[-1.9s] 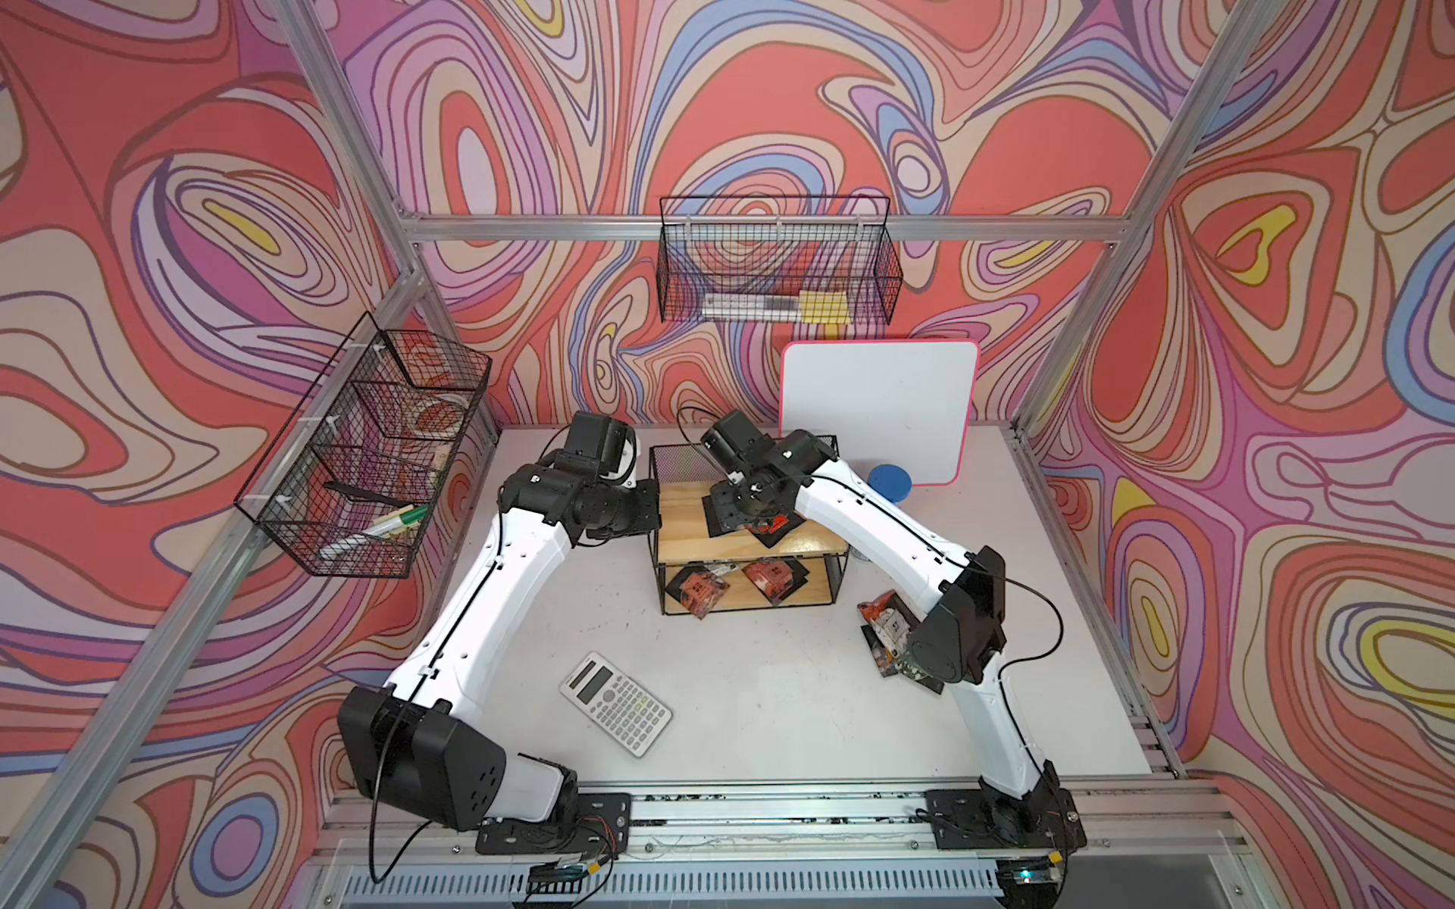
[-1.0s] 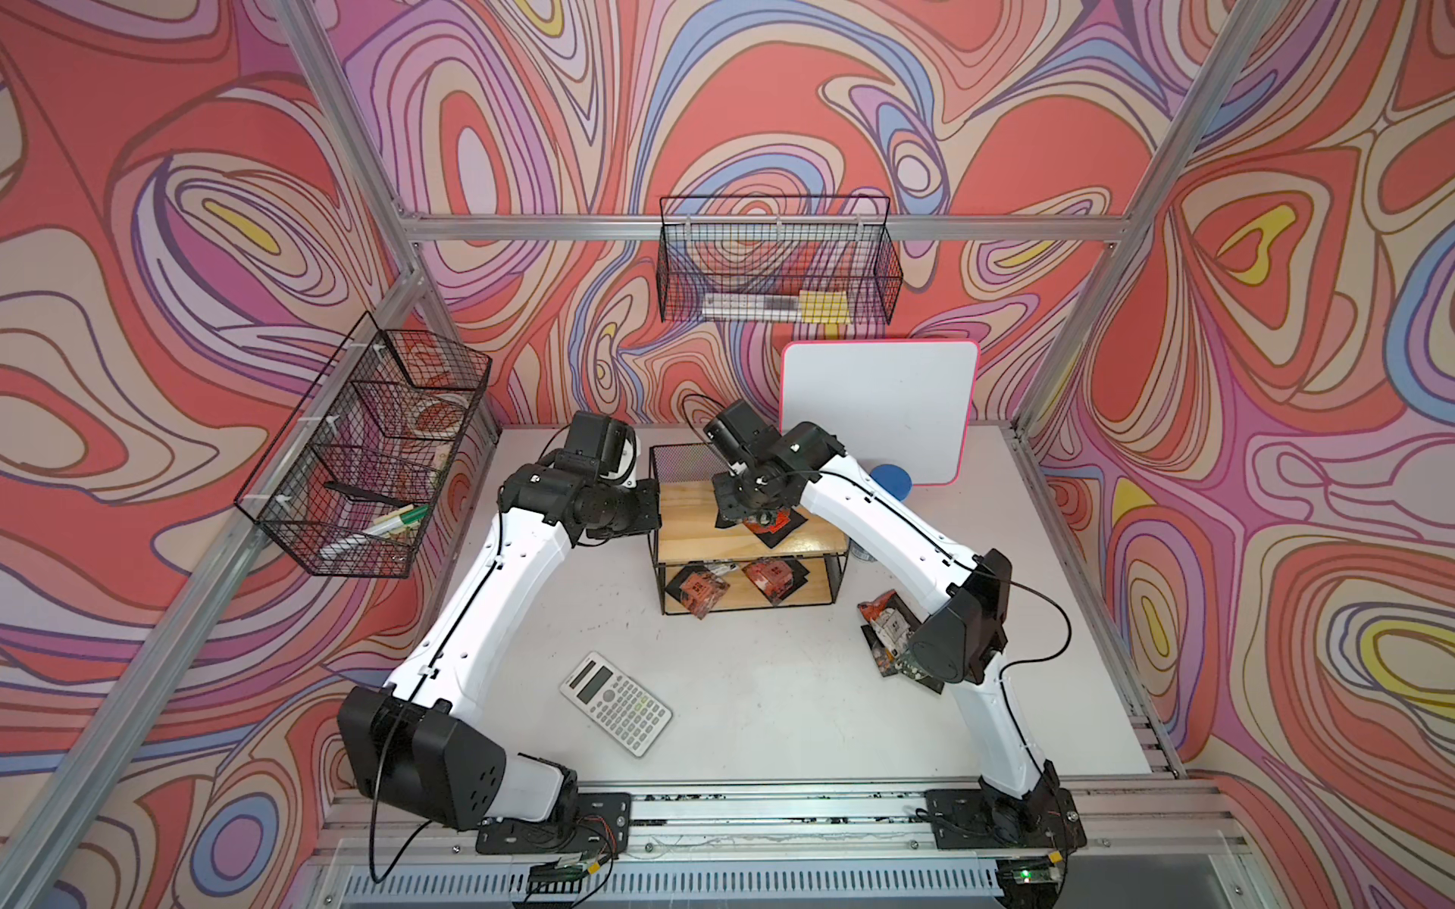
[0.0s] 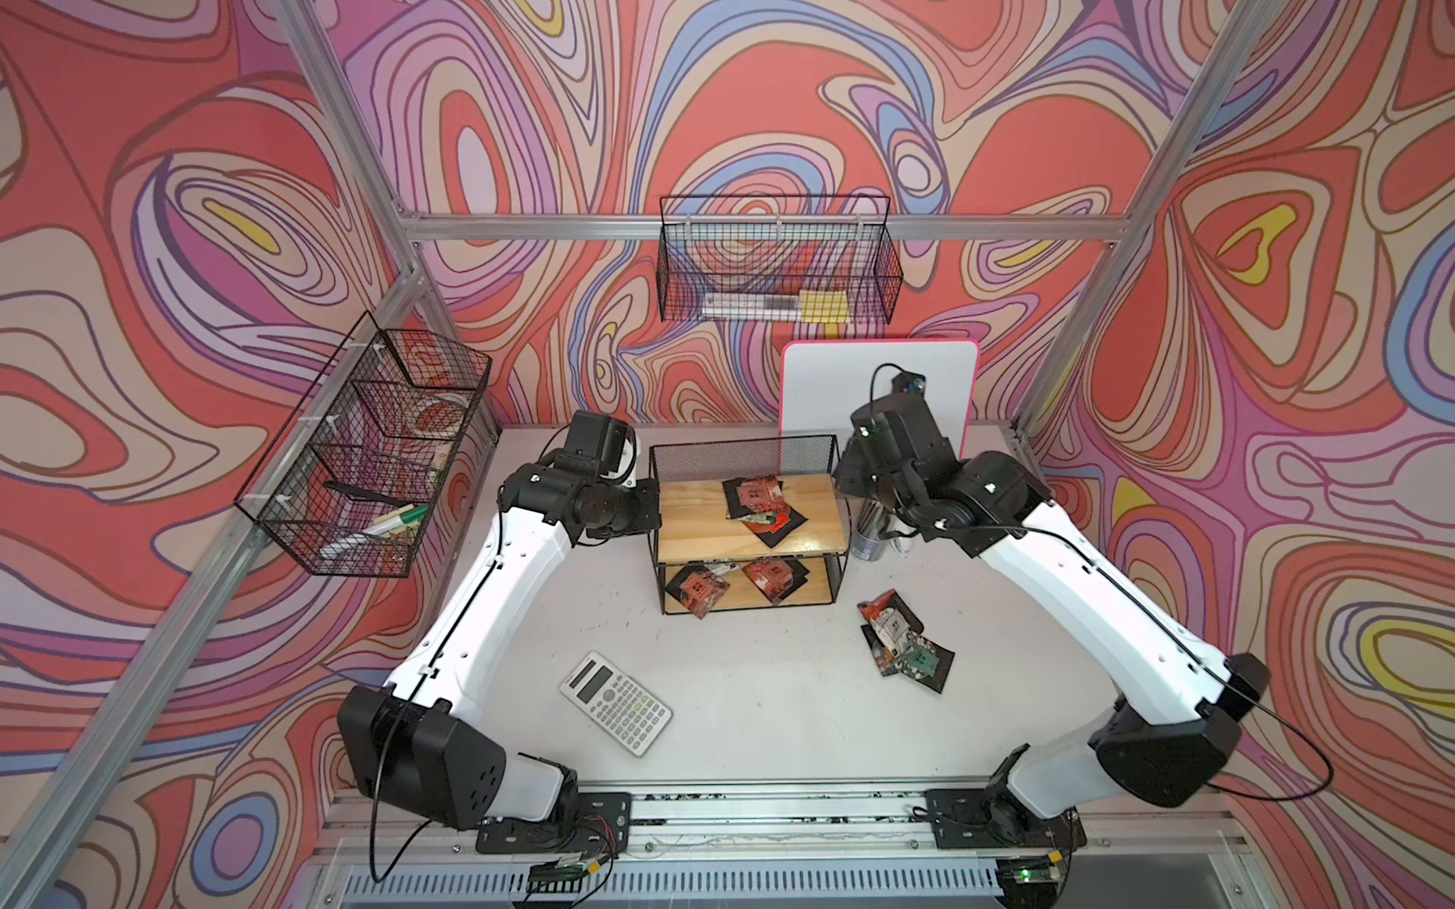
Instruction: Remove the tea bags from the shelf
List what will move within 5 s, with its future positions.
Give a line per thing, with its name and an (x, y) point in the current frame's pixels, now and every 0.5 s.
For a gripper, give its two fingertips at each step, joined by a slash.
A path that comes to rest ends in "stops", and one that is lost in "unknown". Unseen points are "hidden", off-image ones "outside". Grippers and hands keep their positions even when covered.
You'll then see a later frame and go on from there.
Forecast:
right gripper: (843, 491)/(850, 493) (898, 575)/(905, 579) (871, 607)/(878, 611) (866, 614)/(875, 623) (875, 602)/(889, 625) (894, 532)/(909, 552) (803, 521)/(828, 528) (725, 511)/(757, 507) (730, 509)/(752, 506) stops

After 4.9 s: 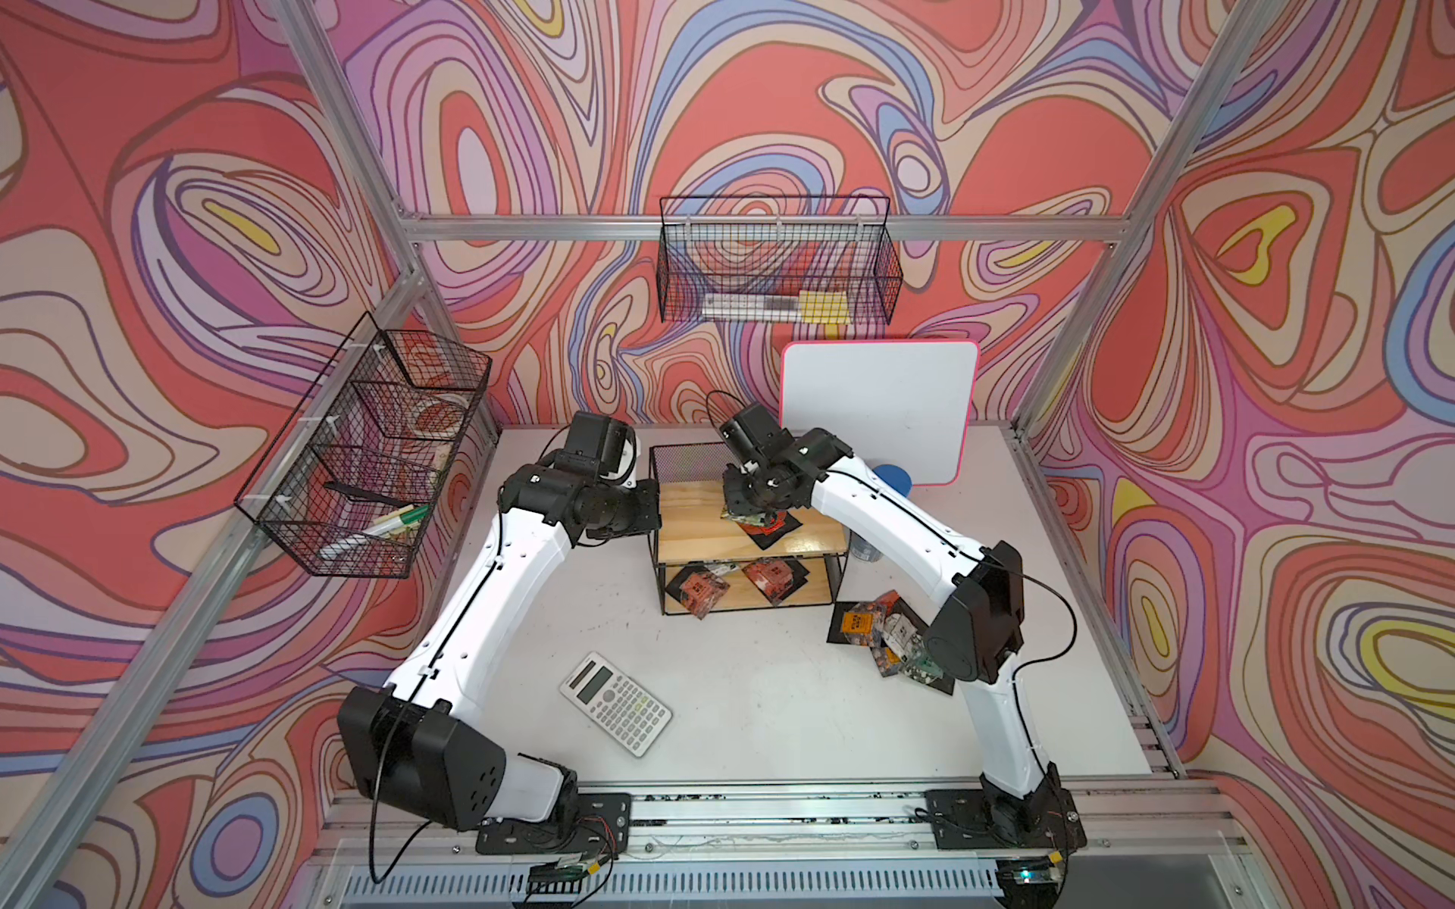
right gripper: (737, 504)/(743, 504) (744, 493)/(751, 493) (787, 480)/(794, 480) (863, 524)/(870, 528) (889, 576)/(896, 581) (888, 628)/(895, 633) (881, 640)/(889, 645) (880, 643)/(889, 650) (873, 623)/(896, 650) (871, 536)/(891, 564) (823, 461)/(848, 475)

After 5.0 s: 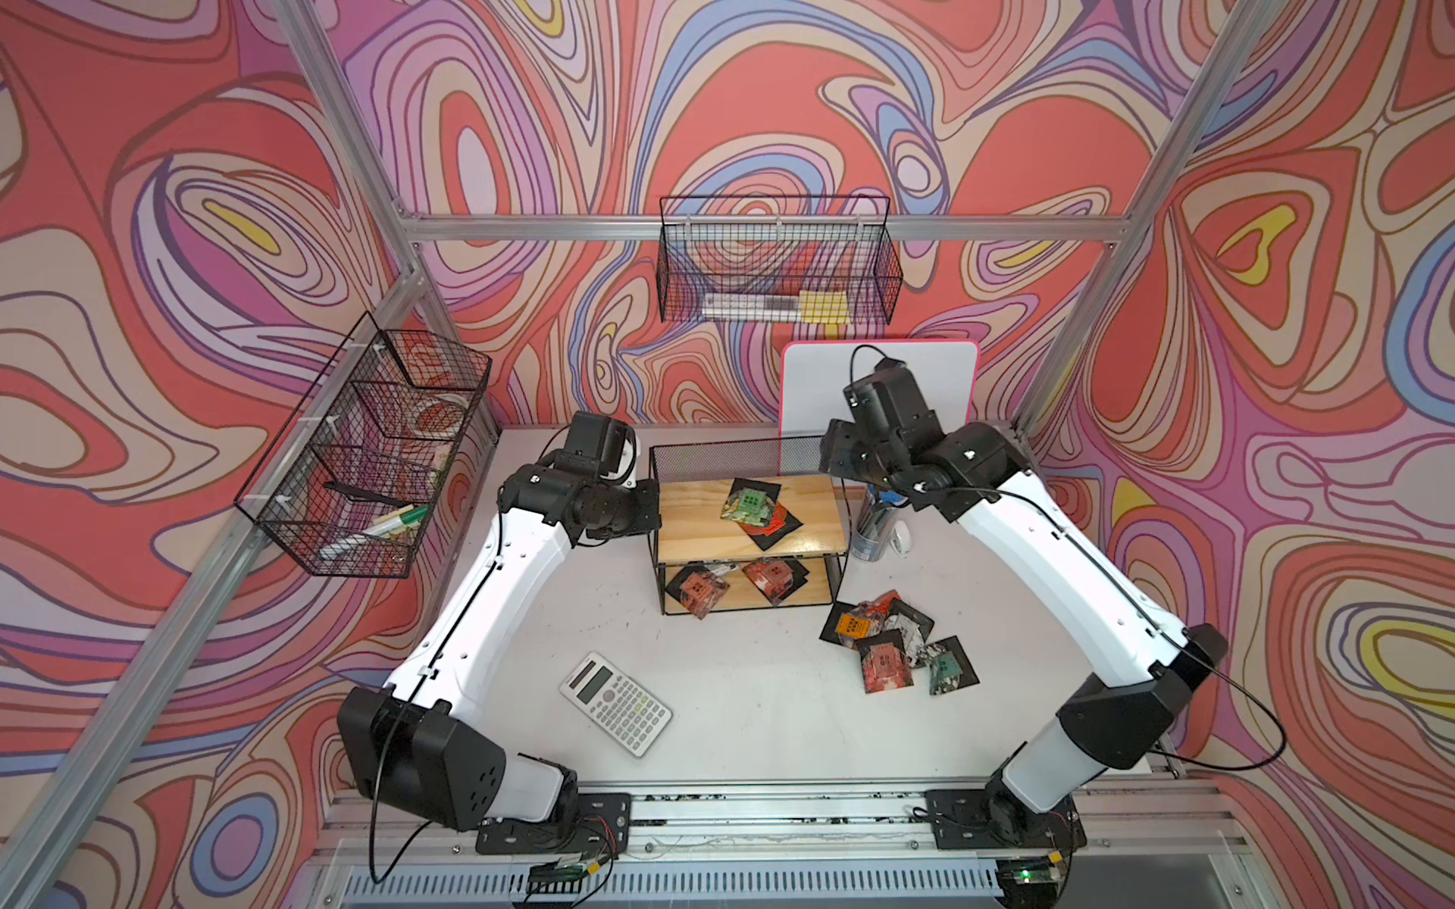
right gripper: (823, 461)/(848, 475) (737, 493)/(768, 493) (723, 509)/(757, 504) (721, 516)/(752, 511) (725, 516)/(743, 514) (729, 514)/(738, 514) (731, 512)/(738, 512) (732, 506)/(739, 506) (782, 477)/(789, 478) (875, 500)/(882, 504) (917, 606)/(924, 611)

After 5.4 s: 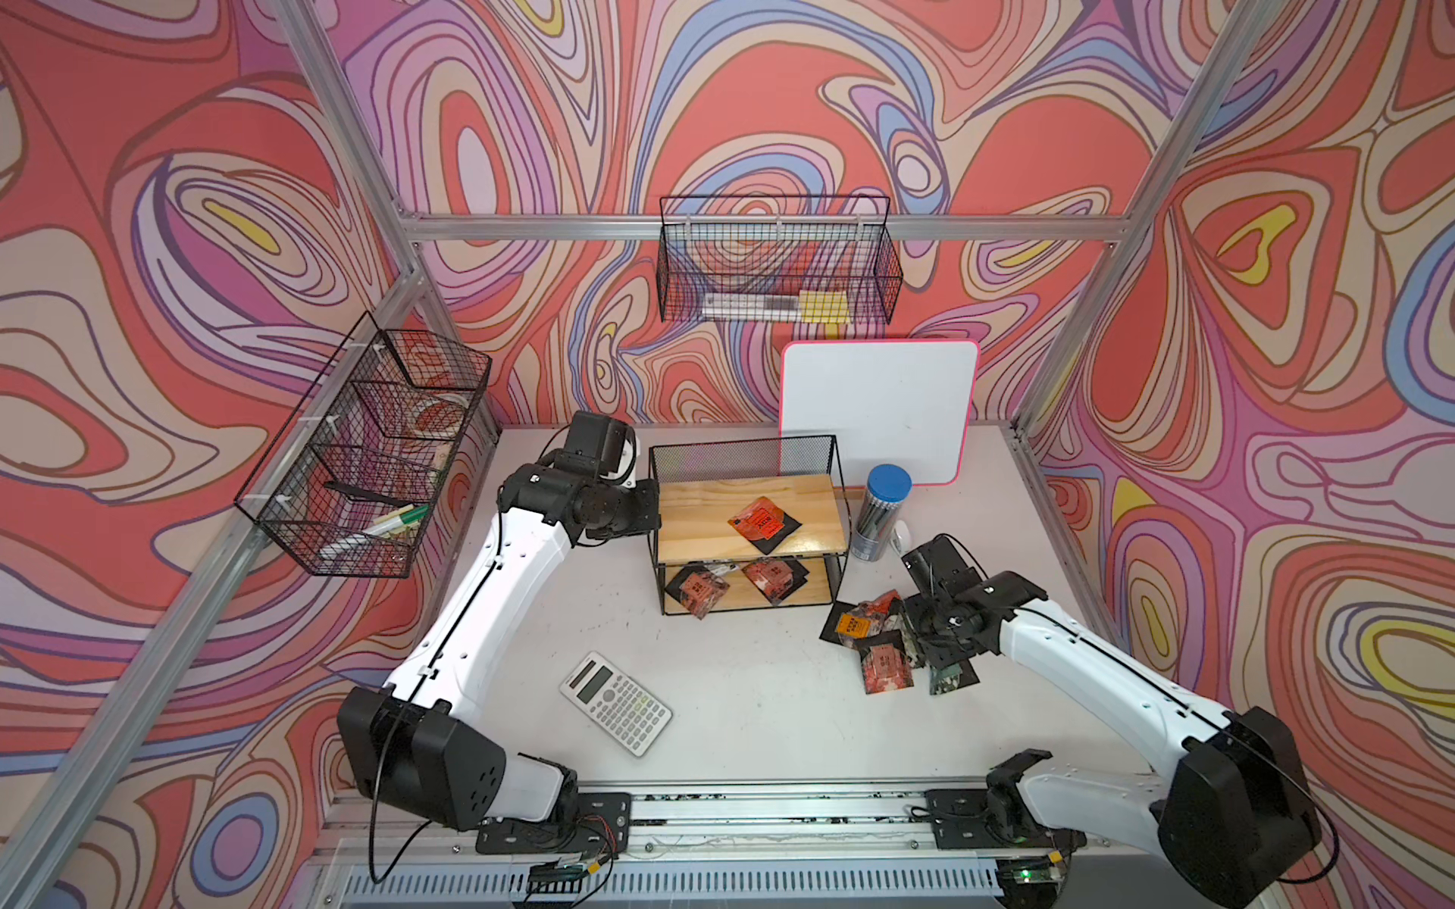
tea bag with bright green label: (916, 648) (908, 675) (910, 699) stops
right gripper: (912, 629)/(918, 636) (900, 621)/(918, 641) (879, 534)/(902, 559) (791, 495)/(819, 505) (737, 523)/(771, 518) (745, 532)/(764, 529) (754, 531)/(762, 530) (755, 524)/(762, 524) (836, 479)/(843, 481) (880, 487)/(887, 492) (886, 591)/(893, 596)

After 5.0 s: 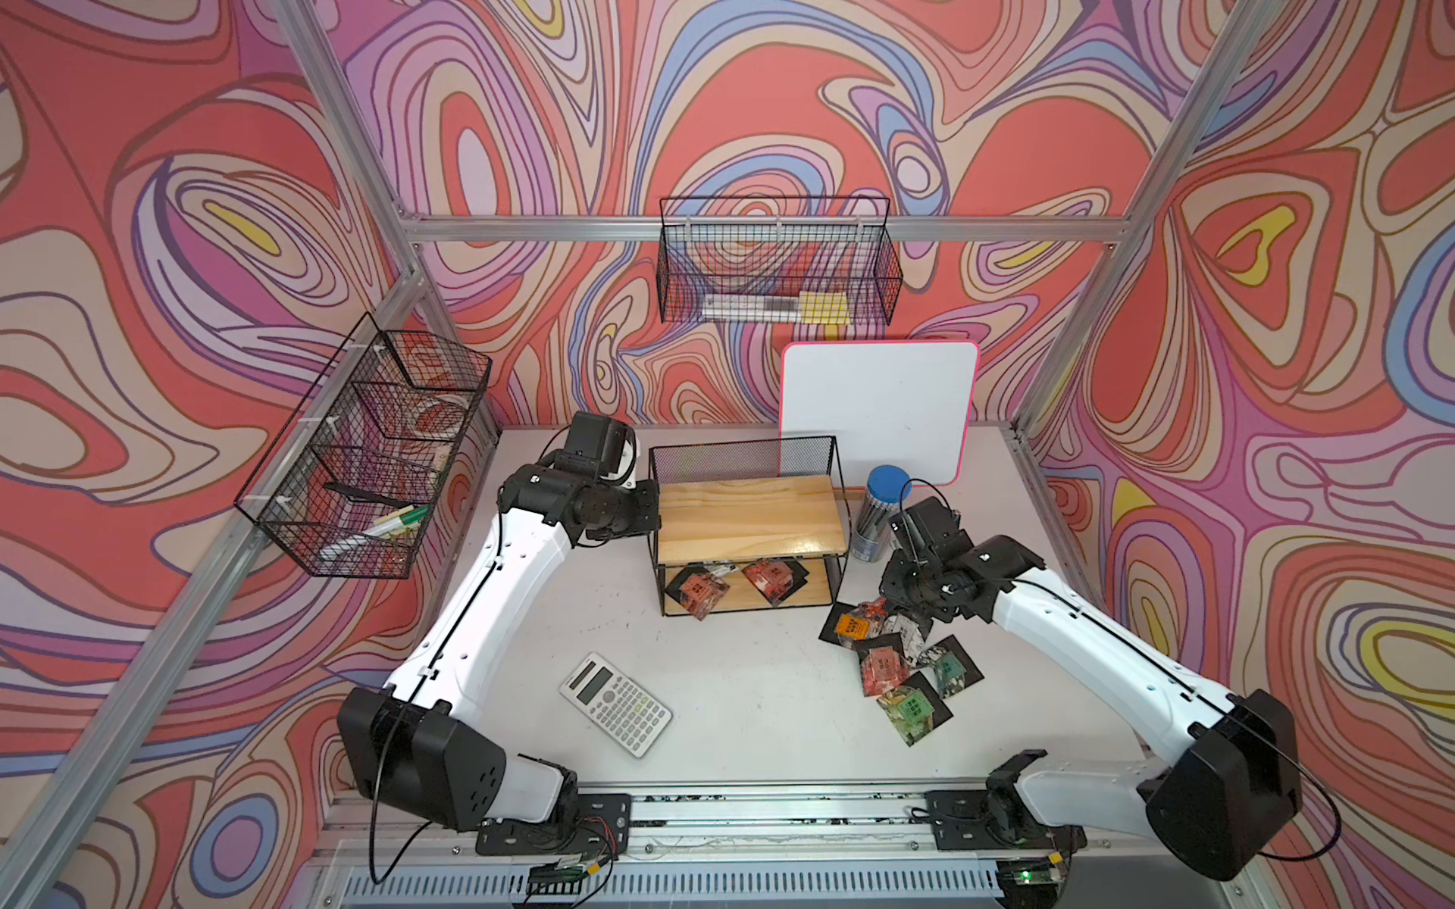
right gripper: (887, 591)/(894, 595) (873, 595)/(880, 602) (863, 590)/(879, 611) (867, 566)/(894, 604) (794, 596)/(818, 633) (737, 612)/(762, 650) (712, 608)/(738, 643) (705, 604)/(726, 630) (705, 603)/(718, 619) (705, 596)/(713, 606) (705, 597)/(712, 604)

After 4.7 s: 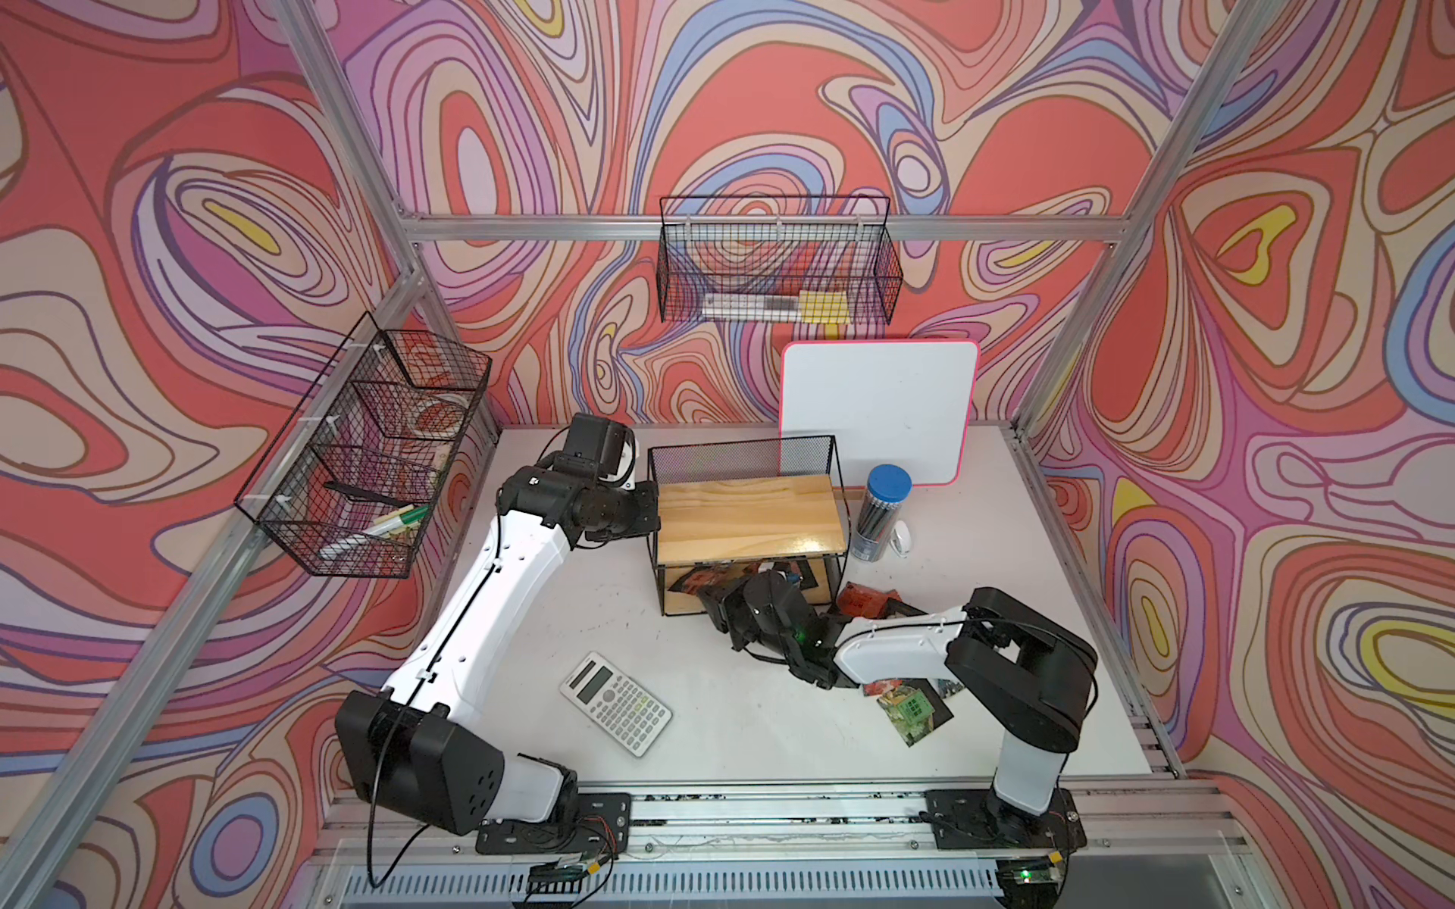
black tea bag with red label: (700, 582) (700, 591) (704, 633) (702, 668) stops
right gripper: (705, 593)/(712, 600) (705, 600)/(712, 607) (712, 641)/(721, 651) (718, 679)/(730, 693) (748, 654)/(766, 686) (763, 627)/(781, 656) (774, 601)/(793, 625) (780, 585)/(798, 604) (779, 580)/(794, 593) (778, 578)/(788, 586) (778, 579)/(784, 586)

